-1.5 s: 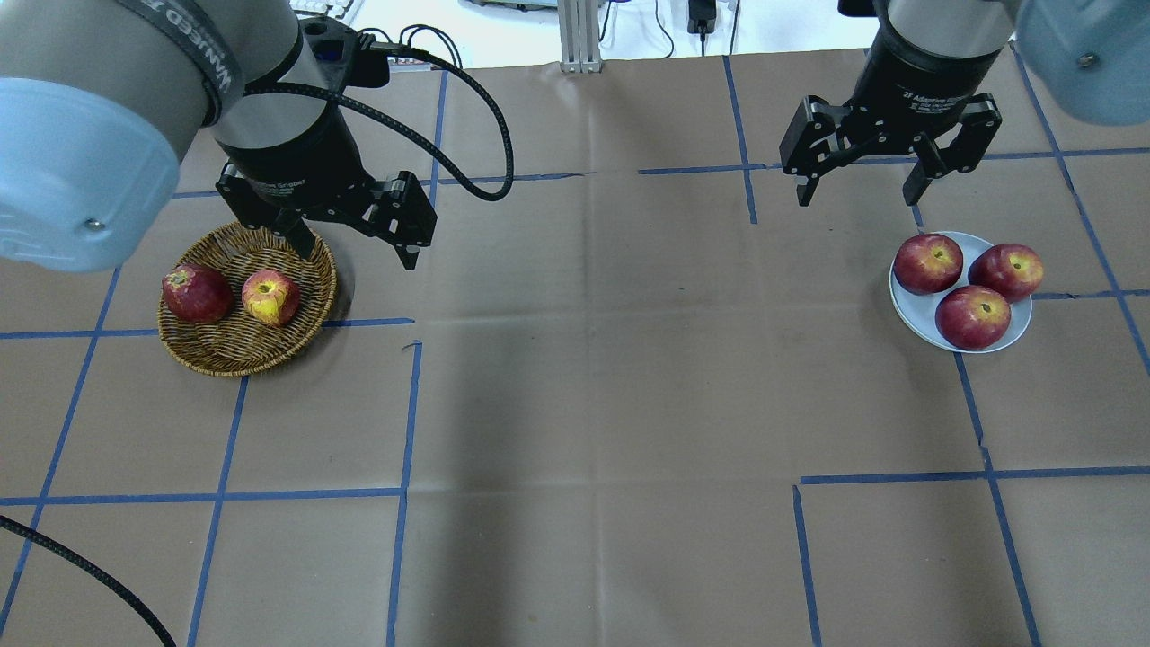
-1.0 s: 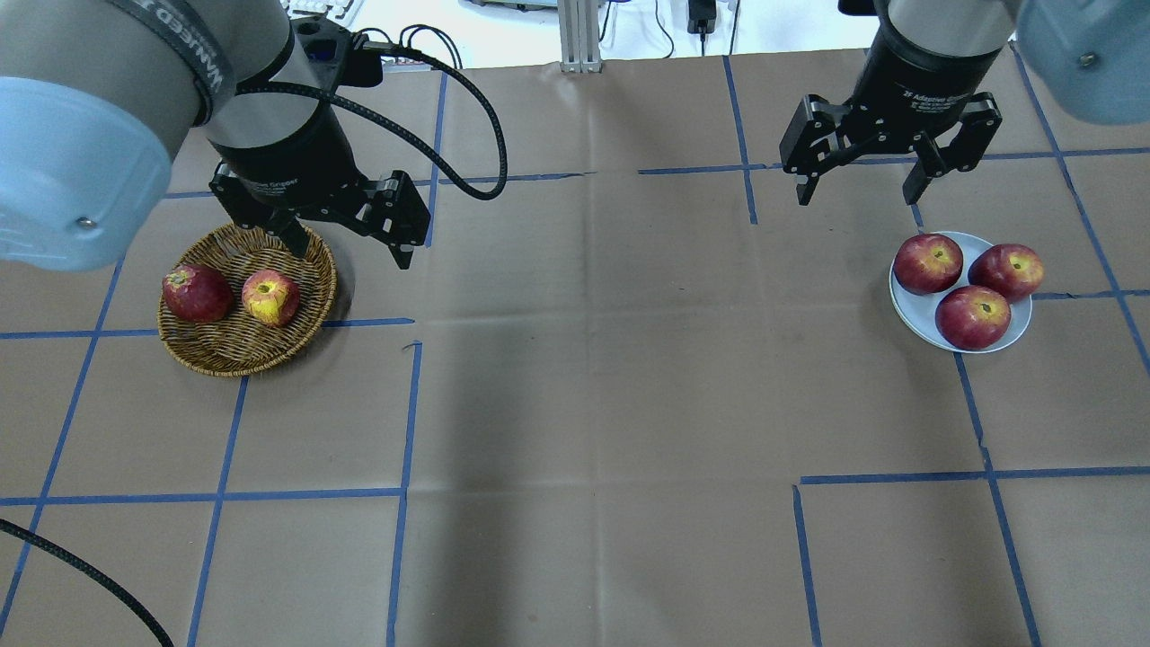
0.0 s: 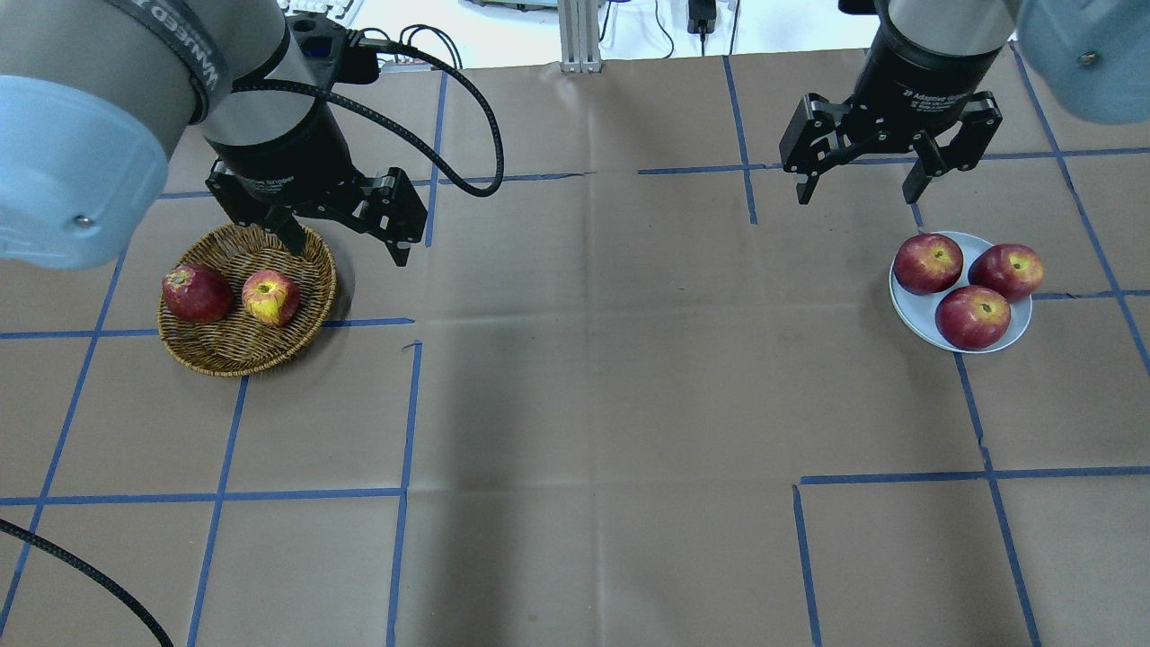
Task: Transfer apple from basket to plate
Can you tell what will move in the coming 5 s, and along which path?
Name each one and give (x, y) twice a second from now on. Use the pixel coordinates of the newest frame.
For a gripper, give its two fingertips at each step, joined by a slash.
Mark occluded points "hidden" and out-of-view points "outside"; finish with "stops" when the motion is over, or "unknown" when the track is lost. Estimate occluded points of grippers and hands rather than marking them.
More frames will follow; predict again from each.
red and yellow apple: (270, 297) (270, 297) (270, 297) (270, 297) (270, 297) (270, 297) (269, 294) (266, 284) (304, 262) (429, 249) (547, 268)
robot's left gripper: (306, 247)/(401, 256) (302, 246)/(394, 260) (261, 250)/(339, 271) (231, 255)/(293, 279) (228, 264)/(282, 288) (236, 282)/(286, 304) (248, 295)/(295, 315) (257, 297)/(287, 310) (287, 261)/(317, 273) (412, 247)/(448, 255) (535, 272)/(570, 277)

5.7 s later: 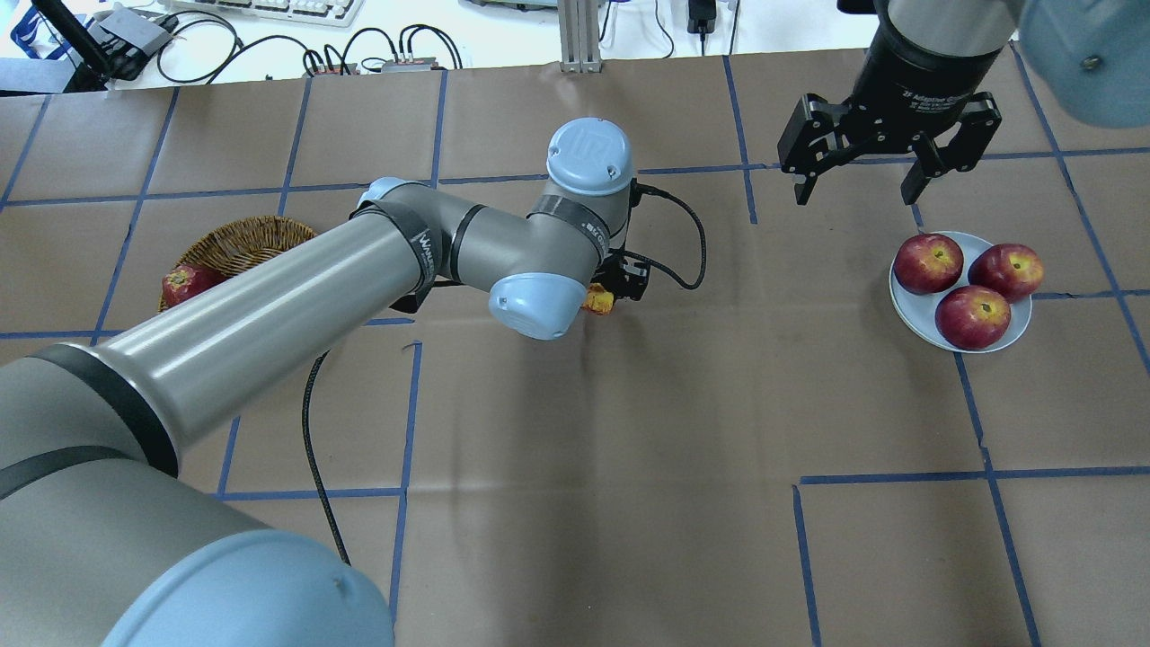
red and yellow apple: (598, 289) (598, 299) (598, 300) (598, 300) (598, 300) (598, 300) (598, 300) (598, 300) (598, 300) (598, 300) (641, 293)
robot's left gripper: (575, 293)/(609, 298) (573, 296)/(612, 303) (564, 287)/(624, 297) (543, 253)/(613, 264) (453, 228)/(538, 240) (313, 230)/(407, 242) (249, 240)/(346, 244) (245, 239)/(342, 243) (242, 238)/(340, 242) (201, 235)/(303, 235) (184, 237)/(288, 236)
robot's right gripper: (804, 196)/(902, 197) (804, 198)/(902, 198) (803, 198)/(901, 199) (802, 199)/(900, 200) (799, 197)/(897, 197) (747, 196)/(841, 196) (638, 213)/(723, 215) (572, 256)/(645, 257) (568, 293)/(633, 295) (570, 305)/(629, 306) (590, 295)/(625, 296)

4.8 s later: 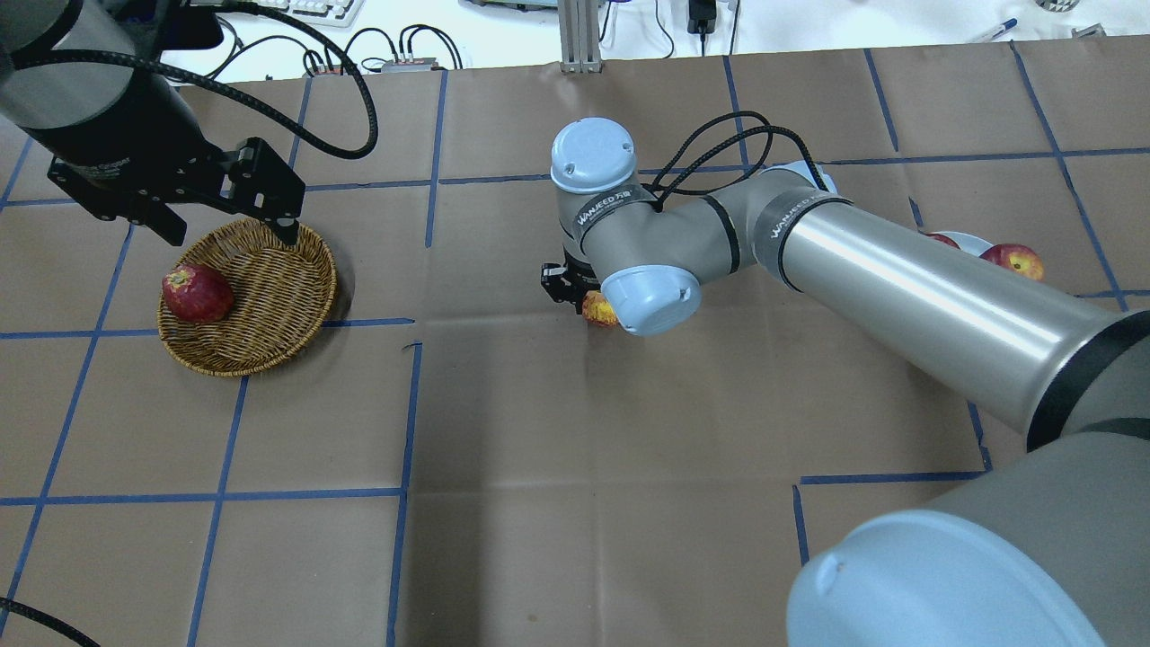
red and yellow apple: (598, 300) (728, 277) (858, 255) (981, 239) (998, 240) (998, 251) (995, 255) stops
robot's left gripper: (188, 237)/(291, 235) (186, 246)/(288, 244) (184, 260)/(287, 258) (172, 262)/(277, 262) (192, 261)/(293, 261) (225, 257)/(323, 261) stops
robot's right gripper: (584, 304)/(621, 305) (621, 268)/(658, 268) (796, 235)/(838, 229) (956, 252)/(996, 243) (975, 251)/(1011, 239) (982, 264)/(1015, 254) (976, 276)/(1009, 266) (981, 258)/(1041, 239) (973, 222)/(1041, 200) (885, 235)/(969, 226) (802, 254)/(894, 244)

